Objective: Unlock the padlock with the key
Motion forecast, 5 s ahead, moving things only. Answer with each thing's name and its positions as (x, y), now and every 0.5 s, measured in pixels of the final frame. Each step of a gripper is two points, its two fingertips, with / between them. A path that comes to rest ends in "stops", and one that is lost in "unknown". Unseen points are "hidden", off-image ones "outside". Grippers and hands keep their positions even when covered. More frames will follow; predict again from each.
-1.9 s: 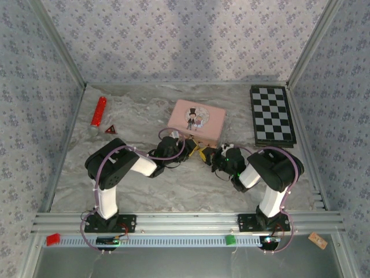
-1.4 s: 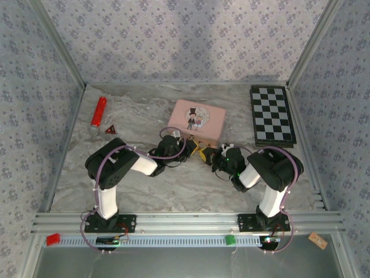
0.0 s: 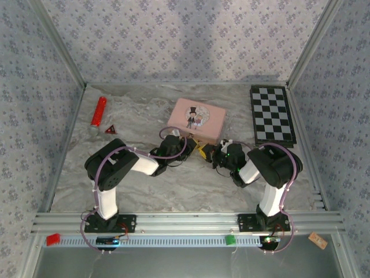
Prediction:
pink tin box: (197, 122) (197, 122) (197, 122) (196, 122) (195, 123) (195, 124) (192, 126) (191, 127) stops
brass padlock: (197, 145) (197, 145) (196, 146) (196, 146) (195, 147) (194, 147) (187, 148) (185, 147) (187, 150) stops
small silver key: (200, 151) (200, 151) (200, 151) (199, 152) (199, 152) (197, 153) (190, 155) (186, 154) hidden hidden hidden
robot's left gripper: (196, 145)/(197, 143) (196, 145)/(197, 144) (197, 146)/(198, 145) (196, 146)/(197, 144) (195, 145)/(196, 144) (193, 148)/(194, 146) (188, 147)/(189, 146) (186, 146)/(187, 145) (187, 149)/(188, 148) (191, 152)/(192, 151) (192, 153)/(192, 151)
robot's right gripper: (200, 148)/(200, 148) (201, 145)/(201, 149) (201, 148)/(201, 152) (200, 150)/(200, 151) (199, 150)/(199, 150) (203, 147)/(204, 152) (205, 149)/(213, 146) (192, 171)/(199, 160) (194, 161)/(199, 154) stops

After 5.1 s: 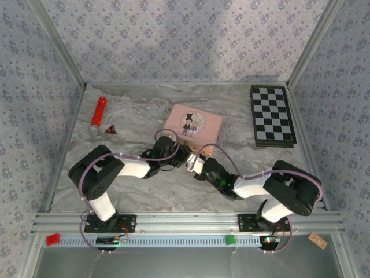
pink tin box: (193, 129) (193, 129) (193, 129) (194, 129) (195, 129) (195, 129) (195, 129) (195, 129) (194, 129) (195, 128) (199, 124)
brass padlock: (188, 151) (188, 151) (188, 151) (192, 152) (193, 152) (194, 153) (193, 153) (193, 154) (193, 154) (193, 154) (197, 151)
robot's left gripper: (192, 152)/(193, 151) (192, 152)/(193, 151) (193, 152)/(194, 151) (193, 152)/(194, 150) (194, 152)/(195, 151) (191, 151)/(195, 146) (185, 147)/(190, 141) (171, 145)/(179, 140) (152, 141)/(162, 137) (156, 127)/(166, 124) (171, 132)/(180, 130)
robot's right gripper: (193, 161)/(196, 156) (194, 158)/(195, 155) (194, 157)/(195, 156) (195, 156)/(195, 156) (197, 157)/(197, 157) (198, 158)/(198, 158) (200, 159)/(200, 159) (201, 161)/(201, 161) (197, 163)/(201, 162) (197, 155)/(204, 153) (202, 144)/(209, 144)

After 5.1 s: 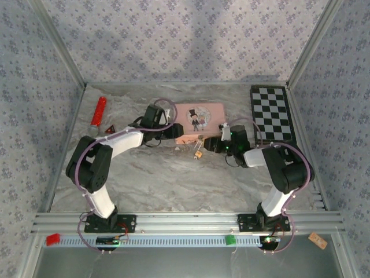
brass padlock: (198, 151) (202, 149) (202, 149) (202, 149) (202, 148) (202, 148) (201, 146) (202, 145) stops
small silver key: (196, 158) (197, 155) (197, 154) (197, 154) (197, 154) (197, 153) (195, 150) (196, 150) (197, 149) stops

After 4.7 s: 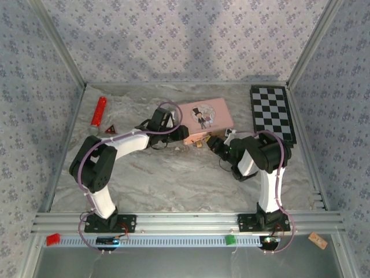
brass padlock: (201, 142) (204, 143) (208, 142) (212, 141) (214, 140) (216, 139) (222, 140) (231, 152) (237, 165) stops
small silver key: (195, 146) (199, 148) (202, 145) (206, 143) (207, 143) (208, 142) (214, 143) (226, 156) (232, 170) (232, 171) (235, 170)
robot's left gripper: (179, 136)/(187, 134) (177, 134)/(186, 132) (176, 134)/(186, 132) (177, 134)/(186, 132) (178, 134)/(187, 132) (178, 134)/(188, 132) (178, 134)/(187, 132) (175, 136)/(184, 135) (165, 141)/(174, 140) (162, 143)/(172, 142) (158, 140)/(169, 139)
robot's right gripper: (208, 138)/(209, 138) (211, 140)/(211, 140) (215, 138)/(215, 138) (219, 138)/(219, 138) (222, 139)/(222, 139) (223, 139)/(223, 139) (227, 137)/(227, 137) (239, 149)/(239, 149) (240, 162)/(240, 162) (239, 157)/(240, 157) (239, 152)/(245, 156)

